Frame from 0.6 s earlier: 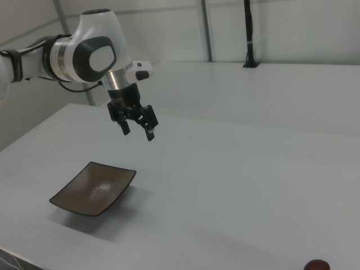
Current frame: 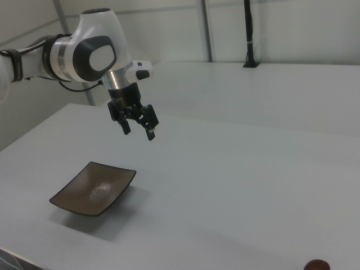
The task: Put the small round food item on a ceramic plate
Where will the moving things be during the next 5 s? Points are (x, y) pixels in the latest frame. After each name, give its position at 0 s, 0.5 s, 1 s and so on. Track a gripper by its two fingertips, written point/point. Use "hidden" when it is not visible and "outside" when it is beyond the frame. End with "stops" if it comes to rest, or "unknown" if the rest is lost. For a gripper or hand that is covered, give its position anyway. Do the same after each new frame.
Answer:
small round brown food item: (317, 268) (317, 268) (317, 268) (317, 268) (317, 268) (317, 268) (317, 268) (317, 268) (316, 268) (311, 266) (307, 264)
gripper: (152, 139)/(130, 134) (171, 143)/(147, 140) (211, 158)/(183, 158) (249, 177)/(216, 180) (276, 208)/(243, 209) (318, 240)/(282, 231) (333, 257)/(300, 236) outside/(304, 247) outside/(305, 248) outside/(315, 262) outside/(322, 269)

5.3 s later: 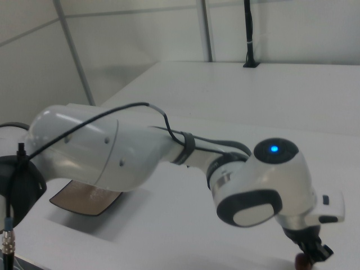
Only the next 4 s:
small round brown food item: (304, 263) (260, 219) (214, 191) (164, 182) (114, 173) (96, 178) (91, 188) (87, 195) (87, 195)
gripper: (319, 265)/(316, 262) (275, 219)/(272, 216) (221, 178)/(218, 176) (157, 150)/(155, 148) (112, 166)/(109, 164) (114, 176)/(94, 166) (115, 173)/(95, 163) (130, 160)/(106, 156) (154, 136)/(130, 130)

